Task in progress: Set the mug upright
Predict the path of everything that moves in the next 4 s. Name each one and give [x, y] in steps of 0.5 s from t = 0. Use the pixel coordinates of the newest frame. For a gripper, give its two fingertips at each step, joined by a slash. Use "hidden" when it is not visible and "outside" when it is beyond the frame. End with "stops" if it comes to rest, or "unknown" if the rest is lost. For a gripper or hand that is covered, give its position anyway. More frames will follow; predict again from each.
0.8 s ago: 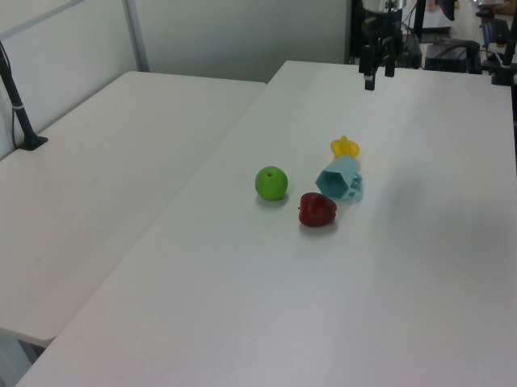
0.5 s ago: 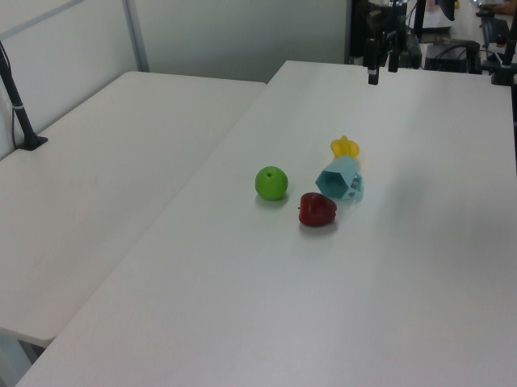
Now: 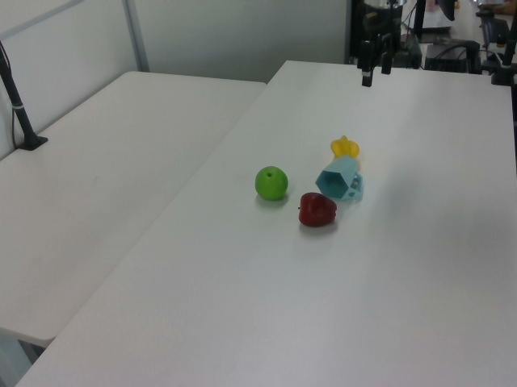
light blue hexagonal mug: [340, 179] [340, 179] [340, 179] [341, 179] [343, 176] [337, 177] [328, 175] [326, 171] [343, 168]
gripper: [384, 75]/[366, 87] [356, 115]/[343, 137] [342, 125]/[334, 154] [342, 149]/[336, 179] [341, 158]/[339, 171] [339, 158]/[337, 165] [333, 161]/[329, 167] [336, 143]/[326, 155] [348, 123]/[337, 137]

